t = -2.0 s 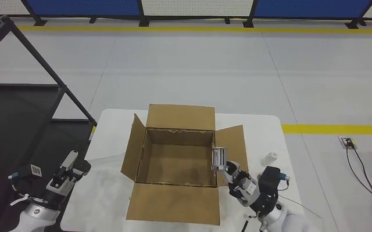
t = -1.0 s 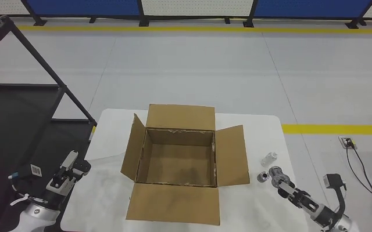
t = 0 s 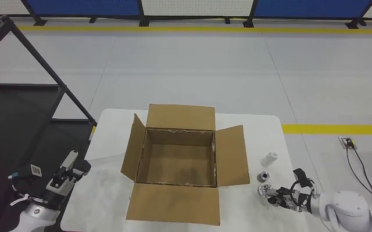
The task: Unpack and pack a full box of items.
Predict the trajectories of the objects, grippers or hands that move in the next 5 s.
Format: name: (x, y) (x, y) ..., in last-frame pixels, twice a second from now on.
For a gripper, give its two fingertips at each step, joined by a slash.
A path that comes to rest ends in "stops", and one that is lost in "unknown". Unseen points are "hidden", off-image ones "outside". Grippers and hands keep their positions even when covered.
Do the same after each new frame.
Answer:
cardboard box: (178, 161) (178, 161) (178, 161) (178, 161) (178, 161) (177, 161) (170, 160) stops
robot's right gripper: (267, 194)/(268, 195) (264, 187)/(270, 200) (271, 182)/(275, 195) (259, 177)/(257, 185) (243, 165)/(245, 169) (236, 166)/(236, 167) (230, 167)/(230, 167) (262, 166)/(266, 176) (273, 178)/(286, 197) (267, 183)/(281, 199) (264, 186)/(273, 196)

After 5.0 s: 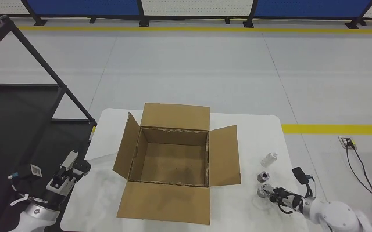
large metal cylinder: (265, 191) (249, 177) (233, 163) (216, 150) (189, 159) (170, 149) (169, 150) (164, 149) (160, 149) (158, 152) (162, 157)
robot's left gripper: (85, 162)/(74, 152) (85, 162)/(74, 152) (85, 162)/(74, 152) (77, 165)/(63, 155) (78, 166)/(64, 156) (83, 167)/(70, 158) stops
robot's right gripper: (264, 186)/(273, 196) (268, 183)/(269, 184) (257, 166)/(258, 166) (219, 151)/(221, 151) (193, 160)/(195, 160) (171, 149)/(173, 150) (171, 150)/(173, 150) (162, 147)/(164, 147) (156, 144)/(158, 145) (160, 153)/(162, 153) (152, 157)/(165, 159)

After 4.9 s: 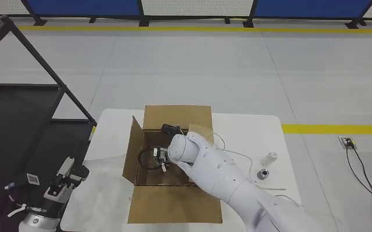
large metal cylinder: (162, 157) (163, 159) (163, 160) (167, 163) (169, 163) (169, 164) (166, 162) stops
robot's right gripper: (154, 157)/(165, 159) (146, 153)/(161, 156) (138, 145)/(167, 149) (152, 145)/(185, 153) (176, 139)/(208, 150) (217, 138)/(240, 158) (208, 148)/(230, 165) (229, 144)/(246, 165) (257, 148)/(274, 177) (257, 149)/(274, 177) (255, 156)/(281, 177)

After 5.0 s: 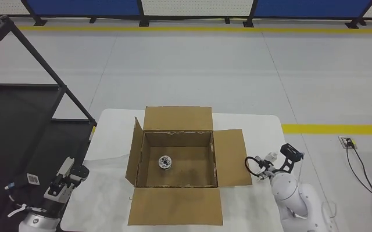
small metal cylinder: (263, 174) (263, 174) (259, 172) (251, 165) (242, 159) hidden hidden hidden hidden hidden hidden
robot's right gripper: (255, 156)/(281, 177) (255, 163)/(285, 180) (259, 168)/(271, 175) (267, 166)/(274, 170) (260, 154)/(267, 157) (206, 146)/(213, 148) (185, 150)/(192, 151) (184, 155)/(191, 155) (171, 150)/(201, 151) (175, 152)/(207, 153) (175, 149)/(206, 150)

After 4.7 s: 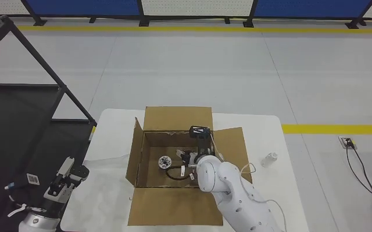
white plastic bottle: (269, 159) hidden (269, 159) (269, 159) (269, 159) (264, 156) (243, 140) (201, 155) hidden hidden hidden
robot's right gripper: (175, 151)/(207, 153) (185, 142)/(218, 143) (262, 131)/(293, 151) (264, 144)/(295, 162) (261, 149)/(288, 163) (270, 146)/(276, 149) (245, 136)/(253, 137) (192, 154)/(199, 152) (190, 158)/(196, 155) stops

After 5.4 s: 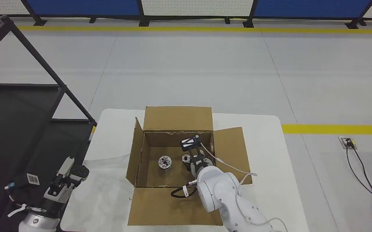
white plastic bottle: hidden (184, 169) (186, 184) stops
robot's left gripper: (83, 167)/(70, 158) (80, 163)/(62, 152) (76, 163)/(57, 152) (96, 169)/(82, 169) (118, 171)/(115, 175) (125, 167)/(125, 170) (145, 169)/(154, 168) (152, 170)/(164, 168) (150, 170)/(161, 164) (149, 169)/(159, 162) (138, 163)/(139, 160)
robot's right gripper: (190, 158)/(196, 155) (176, 161)/(201, 152) (171, 161)/(204, 147) (181, 160)/(217, 139) (224, 149)/(256, 139) (233, 145)/(260, 141) (227, 153)/(247, 150) (208, 159)/(217, 148) (187, 164)/(201, 152) (183, 166)/(201, 151) (188, 158)/(204, 142)

